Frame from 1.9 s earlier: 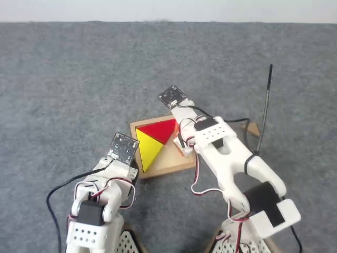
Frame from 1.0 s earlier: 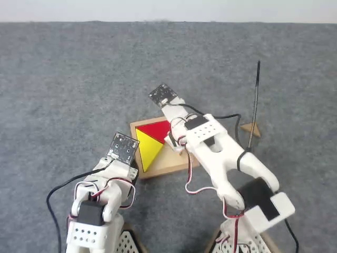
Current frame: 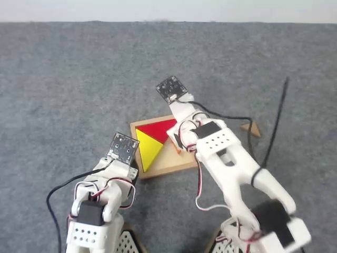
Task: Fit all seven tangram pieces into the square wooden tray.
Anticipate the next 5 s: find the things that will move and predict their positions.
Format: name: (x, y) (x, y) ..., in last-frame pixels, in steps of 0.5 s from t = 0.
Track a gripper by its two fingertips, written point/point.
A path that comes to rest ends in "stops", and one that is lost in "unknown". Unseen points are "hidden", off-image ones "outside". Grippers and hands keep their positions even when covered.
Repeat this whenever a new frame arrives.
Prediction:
orange parallelogram: (179, 141) (179, 141) (178, 139) (170, 153) (162, 160) stops
right gripper: (183, 142)/(187, 138) (178, 137)/(182, 133) (183, 130)/(187, 126) (176, 145)/(181, 141) (173, 154)/(177, 150) (176, 153)/(180, 149) (205, 142)/(209, 139) (214, 141)/(219, 137) (216, 139)/(222, 135) (231, 131)/(237, 125) (237, 133)/(246, 124)

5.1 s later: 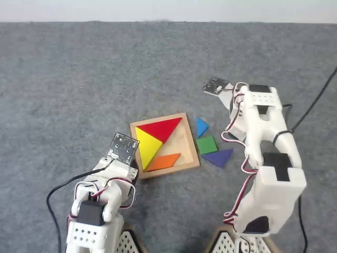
right gripper: (238, 134)/(247, 124) (246, 134)/(254, 123) (246, 133)/(253, 124) (243, 130)/(249, 122) (184, 134)/(188, 129) (166, 150)/(168, 144) (193, 132)/(198, 125) (227, 128)/(232, 118) (237, 132)/(240, 120) (239, 132)/(241, 121) (231, 130)/(233, 122)

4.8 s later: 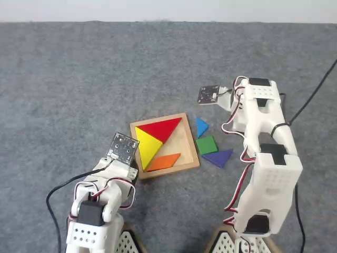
right gripper: (239, 131)/(241, 122) (219, 129)/(221, 121) (241, 137)/(243, 124) (238, 138)/(239, 125) (234, 139)/(235, 126) (234, 137)/(235, 126) (224, 129)/(226, 118) (199, 143)/(201, 132) (180, 155)/(180, 145) (172, 156)/(172, 145) (169, 156)/(169, 146)

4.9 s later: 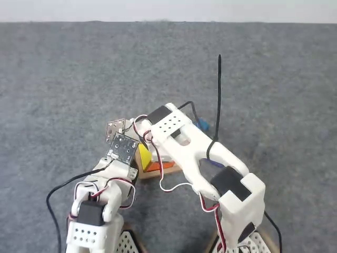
orange parallelogram: (164, 162) (164, 162) (164, 162) (162, 162) (156, 162) stops
right gripper: (166, 156)/(165, 145) (181, 156)/(181, 148) (191, 157)/(192, 151) (181, 161)/(182, 156) (173, 163)/(174, 158) (181, 157)/(185, 150) (199, 146)/(209, 137) (198, 148)/(213, 138) (198, 148)/(214, 139) (198, 147)/(215, 139) (196, 144)/(211, 136)

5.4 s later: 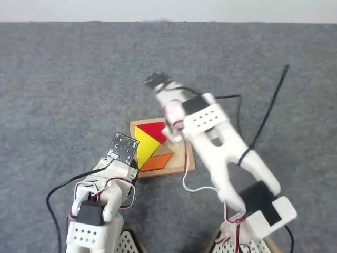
green square: hidden hidden hidden hidden (177, 139) (174, 143) (172, 147) hidden hidden (173, 146) (173, 147)
right gripper: (177, 143)/(191, 132) (171, 147)/(182, 135) (168, 148)/(178, 135) (170, 146)/(180, 134) (171, 144)/(182, 132) (168, 149)/(179, 137) (167, 152)/(178, 140) (166, 150)/(178, 137) (167, 146)/(177, 134) (169, 141)/(176, 134) (172, 141)/(176, 137)

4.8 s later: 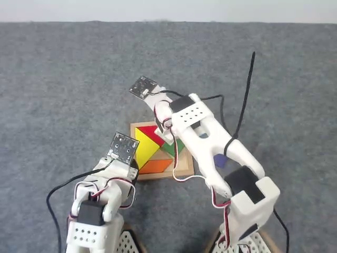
small light blue triangle: (200, 128) hidden hidden hidden (200, 128) (200, 128) (200, 128) (200, 128) (201, 129) (203, 129) (203, 121)
right gripper: (171, 139)/(176, 134) (173, 144)/(177, 140) (188, 147)/(193, 143) (204, 150)/(208, 145) (215, 149)/(220, 145) (209, 135)/(216, 132) (197, 126)/(210, 124) (192, 128)/(208, 122) (194, 129)/(208, 124) (197, 129)/(208, 125) (196, 122)/(207, 117)

